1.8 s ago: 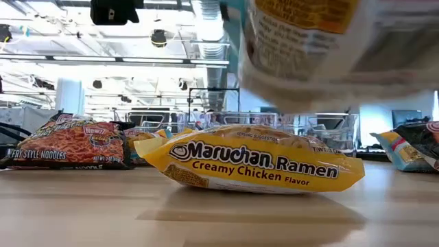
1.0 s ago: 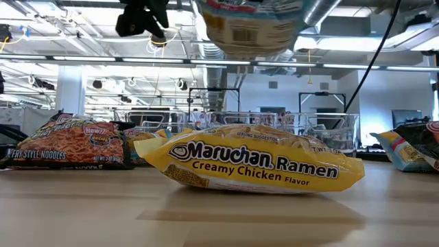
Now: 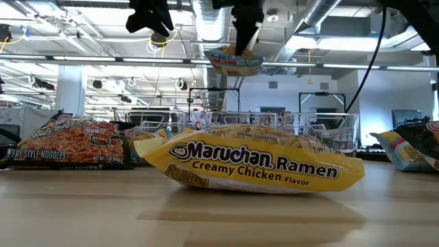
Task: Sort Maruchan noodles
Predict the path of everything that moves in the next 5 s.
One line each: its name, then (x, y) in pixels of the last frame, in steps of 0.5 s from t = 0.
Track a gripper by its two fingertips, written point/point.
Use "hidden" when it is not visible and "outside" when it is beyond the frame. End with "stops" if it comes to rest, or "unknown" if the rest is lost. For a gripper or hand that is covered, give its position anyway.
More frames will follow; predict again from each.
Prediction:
light blue ramen packet: (234, 61) (241, 72) (240, 87) (237, 106) (237, 119) (238, 129) hidden hidden hidden hidden hidden
robot's right gripper: (239, 56)/(239, 56) (244, 67)/(244, 67) (241, 83)/(241, 83) (238, 101)/(238, 101) (238, 115)/(238, 115) (239, 126)/(239, 126) (234, 119)/(234, 119) (239, 129)/(239, 129) (239, 137)/(239, 136) (240, 139)/(238, 133) (241, 136)/(238, 128)

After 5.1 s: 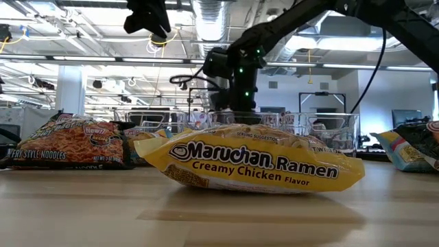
black fire noodle packet: (73, 145) (73, 145) (73, 145) (73, 145) (73, 145) (73, 145) (73, 145) (73, 145) (71, 146) (68, 148) (61, 148)
robot's left gripper: (166, 37)/(169, 32) (161, 35)/(163, 30) (129, 26)/(130, 20) (105, 11)/(104, 3) (69, 5)/outside (31, 20)/(25, 5) (74, 60)/(71, 49) (83, 91)/(78, 84) (86, 120)/(76, 117) (79, 136)/(67, 136) (71, 135)/(70, 135)
robot's right gripper: (241, 133)/(238, 126) (250, 109)/(249, 103) (258, 97)/(261, 94) (259, 85)/(263, 84) (278, 72)/(279, 75) (293, 63)/(291, 68) (310, 54)/(305, 60) (311, 54)/(305, 60) (302, 57)/(299, 62) (299, 58)/(297, 63) (292, 59)/(293, 65)

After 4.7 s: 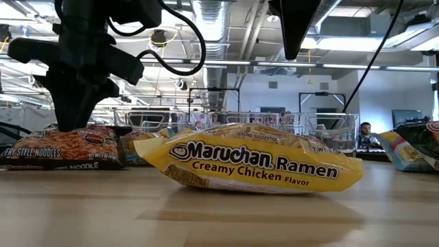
black fire noodle packet: (67, 149) (67, 142) (83, 125) (110, 96) (151, 63) (180, 43) (191, 44) (197, 45) (199, 45) stops
robot's left gripper: (76, 135)/(67, 135) (65, 133)/(65, 133) (84, 105)/(84, 105) (111, 78)/(111, 78) (154, 43)/(154, 43) (175, 28)/(175, 28) (187, 26)/(187, 26) (191, 31)/(191, 31) (194, 30)/(194, 30) (195, 28)/(195, 28) (197, 26)/(197, 26)
robot's right gripper: (295, 58)/(294, 64) (293, 61)/(294, 65) (287, 28)/(291, 37) outside outside/(290, 6) (282, 14)/(289, 24) (275, 21)/(279, 36) (256, 22)/(256, 42) (233, 8)/(231, 29) (227, 5)/(226, 26) (225, 20)/(227, 40)

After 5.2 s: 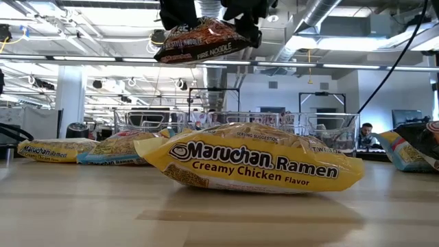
black fire noodle packet: (201, 42) (202, 41) (191, 46) (186, 47) (183, 36) (185, 26) (187, 22) (185, 24) (197, 39) (209, 54) (229, 68)
robot's left gripper: (197, 26)/(197, 26) (197, 26)/(197, 26) (193, 28)/(193, 28) (191, 31)/(191, 31) (186, 14)/(186, 14) (194, 4)/(194, 4) (199, 4)/(199, 4) (199, 3)/(199, 3) outside outside outside
robot's right gripper: (224, 18)/(226, 39) (214, 14)/(213, 34) (203, 12)/(201, 30) (201, 11)/(198, 28) (209, 8)/(206, 26) (206, 16)/(206, 30) (206, 21)/(206, 22) (206, 21)/(206, 21) (210, 24)/(210, 25) (219, 36)/(219, 36) (239, 50)/(239, 50)

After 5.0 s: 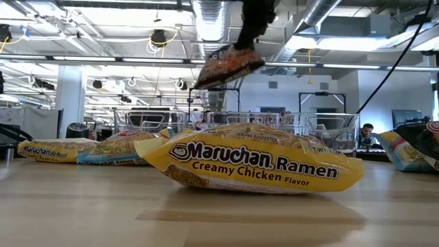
black fire noodle packet: (227, 67) (265, 80) (294, 105) (301, 123) (302, 126) (303, 131) (304, 134) stops
robot's left gripper: outside outside (161, 4)/(162, 1) (160, 7)/(162, 4) (160, 7)/(162, 4) (160, 7)/(162, 4) (159, 8)/(161, 4) (158, 9)/(160, 5) stops
robot's right gripper: (237, 49)/(237, 49) (267, 61)/(267, 61) (300, 95)/(300, 95) (308, 115)/(308, 115) (305, 109)/(305, 109) (302, 120)/(302, 120) (304, 124)/(303, 122) (306, 125)/(304, 122) (309, 118)/(307, 116) (307, 110)/(307, 114) (308, 140)/(309, 141)

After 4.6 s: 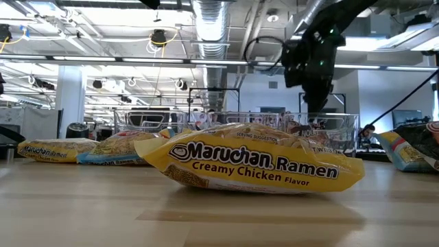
robot's left gripper: (157, 9)/(159, 6) (156, 10)/(157, 7) (156, 10)/(157, 7) (150, 13)/(152, 10) (149, 11)/(150, 7) (143, 7)/outside (133, 16)/(130, 5) (112, 29)/(107, 17) (117, 74)/(109, 69) (131, 102)/(124, 101) (143, 121)/(135, 123)
robot's right gripper: (308, 119)/(308, 122) (309, 144)/(310, 144) (305, 139)/(307, 139) (305, 128)/(307, 128) (300, 91)/(303, 93) (298, 66)/(304, 75) (308, 43)/(314, 61) (316, 33)/(320, 54) stops

